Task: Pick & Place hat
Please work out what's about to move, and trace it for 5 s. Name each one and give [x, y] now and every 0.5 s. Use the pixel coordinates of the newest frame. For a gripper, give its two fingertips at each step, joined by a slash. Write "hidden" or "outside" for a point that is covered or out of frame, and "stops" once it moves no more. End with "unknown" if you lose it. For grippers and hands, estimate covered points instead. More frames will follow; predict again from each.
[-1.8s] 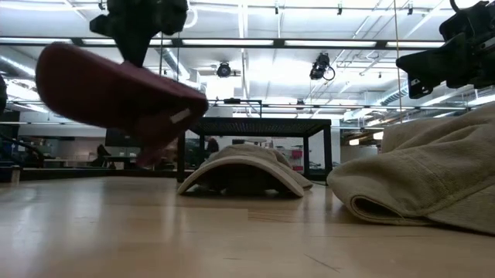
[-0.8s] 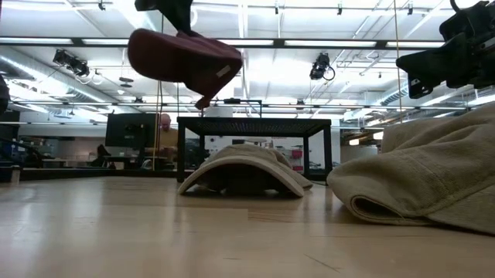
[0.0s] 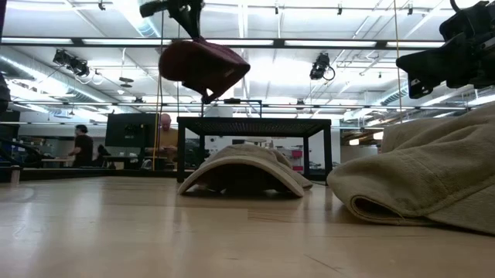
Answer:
maroon baseball cap: [204, 67] [217, 86] [225, 98] [226, 101] [225, 101] [222, 105] stops
robot's left gripper: [197, 42]/[198, 42] [213, 67]/[214, 67] [220, 78]/[220, 77] [221, 88]/[221, 88] [217, 86]/[218, 86] [221, 94]/[221, 94] [221, 94]/[223, 94] [221, 94]/[224, 94] [216, 96]/[236, 96] [217, 75]/[236, 73] [233, 67]/[250, 62]

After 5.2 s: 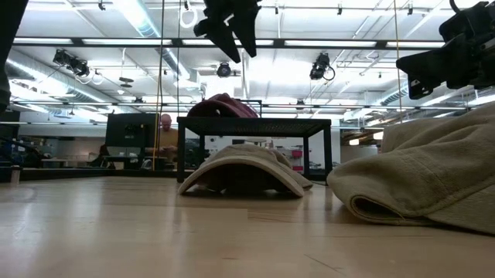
robot's left gripper: [237, 63]/[253, 57] [241, 63]/[258, 54] [240, 64]/[261, 54] [239, 66]/[263, 53] [240, 71]/[266, 58] [231, 72]/[243, 59] [233, 72]/[242, 60] [233, 73]/[240, 65] [220, 72]/[225, 64] [216, 86]/[231, 78] [215, 89]/[242, 77]

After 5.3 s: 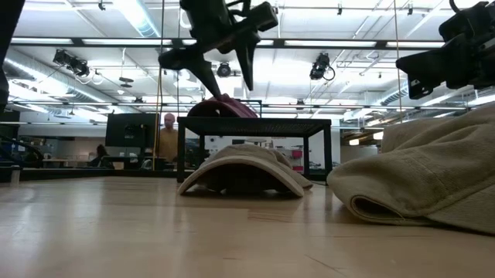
robot's left gripper: [221, 101]/[250, 90] [230, 125]/[262, 114] [230, 135]/[261, 127] [231, 150]/[262, 143] [233, 142]/[265, 134] [247, 115]/[276, 103] [246, 114]/[274, 102] [230, 113]/[255, 104] [193, 119]/[222, 119] [206, 115]/[235, 113] [198, 132]/[227, 128]

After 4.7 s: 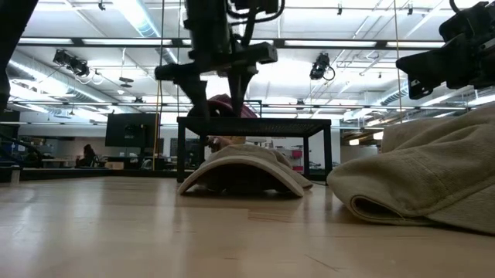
beige baseball cap: [244, 170] [244, 170] [244, 170] [244, 170] [244, 170] [245, 167] [247, 155] [249, 142] [262, 88] [274, 33] [280, 20]
robot's left gripper: [208, 123]/[238, 119] [192, 140]/[222, 137] [203, 151]/[232, 147] [209, 159]/[233, 156] [215, 158]/[225, 157] [218, 157]/[219, 157] [224, 142]/[224, 142] [240, 96]/[240, 96] [257, 49]/[257, 49] outside outside

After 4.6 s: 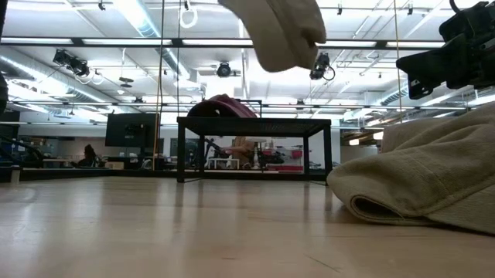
beige baseball cap: [277, 22] [281, 20] [285, 17] [290, 13] [295, 9] [300, 5] [303, 3] [304, 3] [305, 2] [313, 6] [325, 13]
robot's right gripper: [400, 61]/[398, 63] [401, 39]/[399, 41] outside outside outside outside outside outside outside outside outside

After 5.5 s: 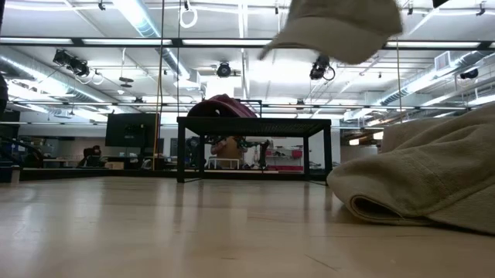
beige baseball cap: [336, 20] [328, 25] [319, 30] [314, 33] [314, 32] hidden hidden hidden hidden hidden hidden

